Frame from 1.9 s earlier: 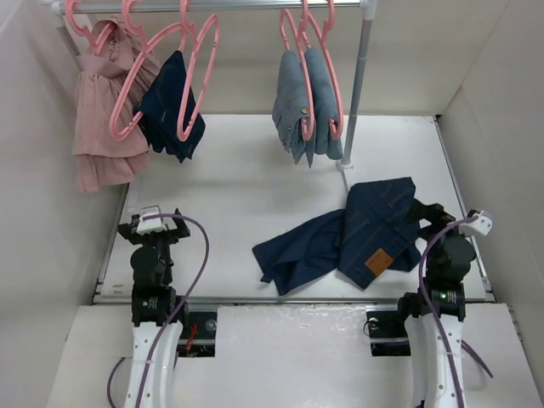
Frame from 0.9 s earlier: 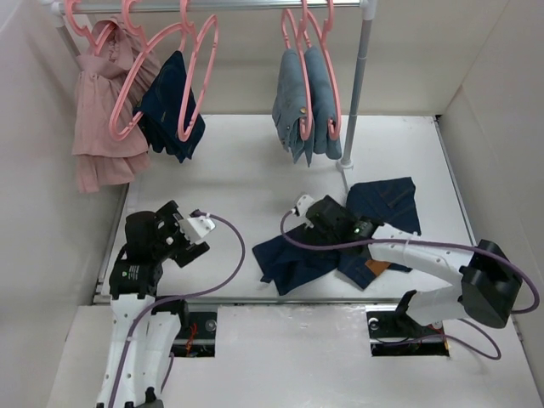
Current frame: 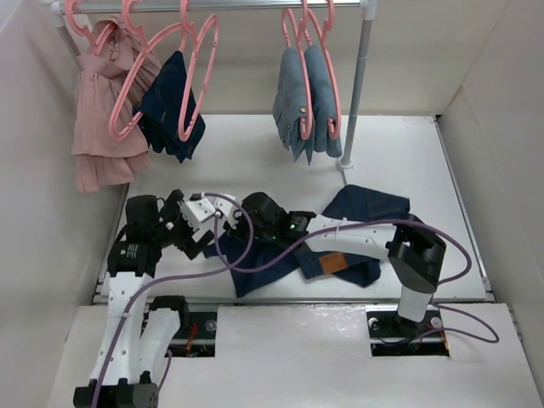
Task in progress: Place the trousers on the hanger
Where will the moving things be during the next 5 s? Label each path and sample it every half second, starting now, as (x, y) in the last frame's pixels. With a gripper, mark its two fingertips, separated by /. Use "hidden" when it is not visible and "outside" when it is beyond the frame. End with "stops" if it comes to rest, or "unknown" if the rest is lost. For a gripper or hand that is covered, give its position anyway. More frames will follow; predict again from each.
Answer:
dark blue denim trousers: (319, 241) (316, 239) (316, 239) (298, 245) (343, 230) (340, 221) (340, 220) (340, 219) (341, 219) (343, 222) (336, 242)
robot's left gripper: (190, 211)/(210, 239) (188, 227)/(206, 252) (193, 220)/(205, 237) (175, 221)/(177, 223) (158, 195)/(160, 196) (160, 181)/(173, 185) (169, 196)/(185, 217) (179, 228)/(189, 253) (161, 241)/(162, 243) (145, 251)/(146, 253) (123, 243)/(134, 275)
robot's right gripper: (229, 236)/(230, 234) (253, 239)/(274, 221) (290, 271)/(309, 264) (316, 205)/(316, 205) (436, 164)/(436, 164) (447, 147)/(471, 164) (442, 190)/(463, 212) (449, 216)/(464, 240) (453, 236)/(453, 236) (469, 251)/(469, 251) (496, 239)/(498, 269)

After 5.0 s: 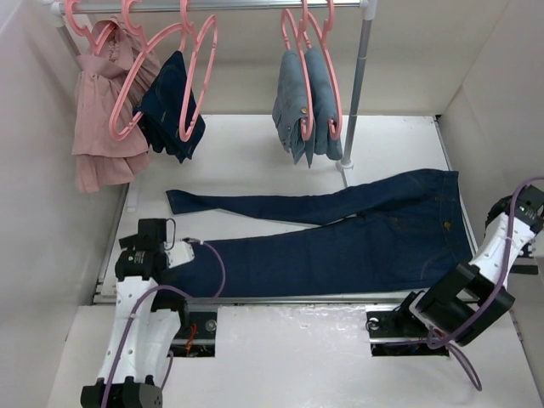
robot's left gripper: (125, 248)/(135, 279) (147, 224)/(165, 247) (163, 194)/(185, 210) (184, 174)/(196, 196) (185, 191)/(186, 192) (184, 185)/(185, 187) (193, 182)/(194, 184) (192, 180)/(193, 182) (189, 175)/(190, 177) (169, 169)/(170, 170) (160, 214)/(161, 215)
robot's right gripper: (494, 243)/(495, 273) (464, 206)/(481, 231) (446, 161)/(469, 180) (433, 149)/(457, 163) (425, 164)/(446, 178) (418, 164)/(437, 178) (441, 166)/(461, 183) (441, 174)/(462, 189) (444, 185)/(444, 185) (489, 180)/(489, 180) (485, 230)/(485, 230)

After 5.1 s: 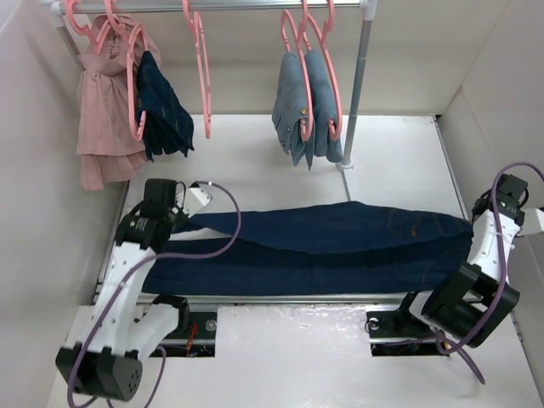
dark blue denim trousers: (327, 252) (325, 258) (323, 258) (323, 258) (319, 237) (318, 226) stops
robot's left gripper: (161, 218)/(163, 220) (159, 244)/(160, 246) (153, 247)/(162, 273) (176, 211)/(188, 233) (190, 232)/(198, 251) (185, 198)/(198, 216) (171, 226)/(179, 248) (169, 229)/(171, 232) (169, 217)/(170, 218) (166, 176)/(167, 177) (161, 205)/(161, 206)
robot's right gripper: (486, 236)/(486, 236) (489, 258)/(489, 258) (493, 252)/(494, 279) (453, 224)/(463, 246) (425, 236)/(436, 255) (418, 213)/(433, 228) (436, 212)/(451, 230) (444, 242)/(450, 253) (450, 248)/(450, 248) (464, 232)/(464, 232) (461, 235)/(461, 235)

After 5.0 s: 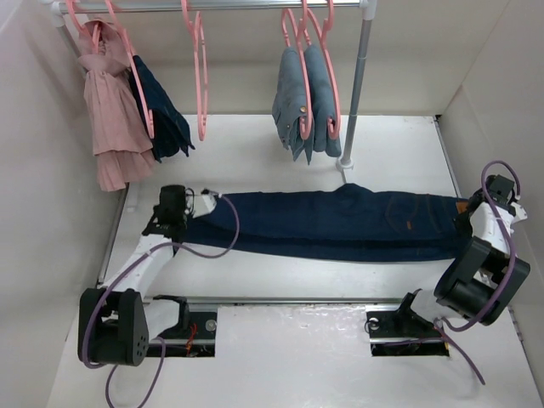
robot's left gripper: (161, 205)/(161, 207) (157, 229)/(157, 231) (157, 231)/(158, 233) (147, 227)/(160, 251) (148, 210)/(168, 230) (132, 232)/(155, 253) (133, 205)/(156, 228) (160, 210)/(180, 230) (146, 214)/(170, 230) (144, 218)/(169, 233) (155, 216)/(179, 232)
robot's right gripper: (461, 235)/(461, 235) (463, 236)/(463, 236) (464, 243)/(464, 243) (454, 254)/(456, 280) (452, 253)/(460, 276) (454, 253)/(459, 268) (454, 252)/(462, 277) (459, 255)/(460, 256) (454, 236)/(454, 236) (468, 193)/(468, 193) (478, 159)/(479, 159)

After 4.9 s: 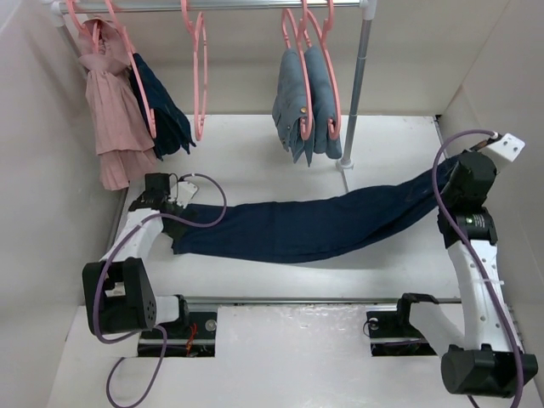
dark blue denim trousers: (316, 223) (333, 221) (315, 226) (293, 231) (280, 233) (277, 236) (277, 236) (277, 236) (274, 234) (266, 231) (266, 231)
robot's left gripper: (151, 217)/(176, 233) (181, 212)/(203, 230) (197, 215)/(217, 232) (204, 228)/(206, 230) (191, 229)/(203, 238) (159, 209)/(181, 216) (166, 210)/(189, 219) (197, 217)/(217, 234) (194, 216)/(213, 233) (175, 218)/(200, 234) (154, 115)/(192, 133)
robot's right gripper: (473, 164)/(474, 164) (440, 137)/(441, 137) (337, 187)/(337, 187) (292, 183)/(293, 183) (248, 175)/(248, 175) (229, 201)/(229, 201) (213, 253)/(235, 228) (322, 237)/(350, 241) (339, 232)/(351, 235) (324, 212)/(338, 214) (320, 207)/(343, 209)

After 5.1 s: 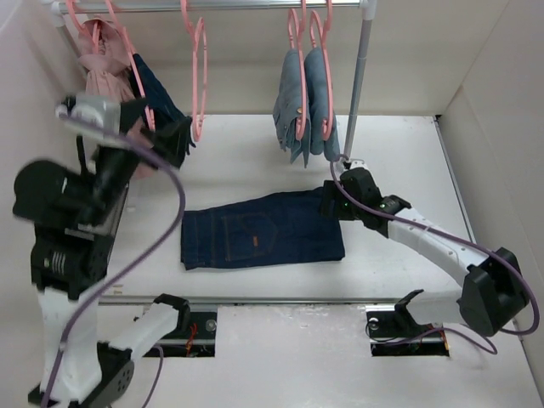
pink plastic hanger: (198, 70) (199, 68) (201, 62) (203, 77) (215, 130) (234, 181) (236, 187) (247, 206) (256, 208) (263, 215) (258, 226)
robot's left gripper: (153, 94)/(193, 110) (193, 63)/(227, 64) (198, 89)/(213, 89) (200, 87)/(203, 87) (210, 169)/(213, 169) (229, 209)/(231, 209) (236, 220)/(238, 220) (226, 207)/(251, 216) (231, 206)/(235, 206) (234, 205)/(236, 206) (232, 210)/(234, 210)
robot's right gripper: (320, 209)/(343, 210) (316, 225)/(339, 223) (323, 220)/(347, 218) (327, 223)/(352, 222) (314, 221)/(342, 218) (251, 204)/(276, 208) (236, 213)/(239, 214) (259, 234)/(262, 234) (269, 231)/(272, 231) (275, 236)/(278, 236) (283, 232)/(309, 232)

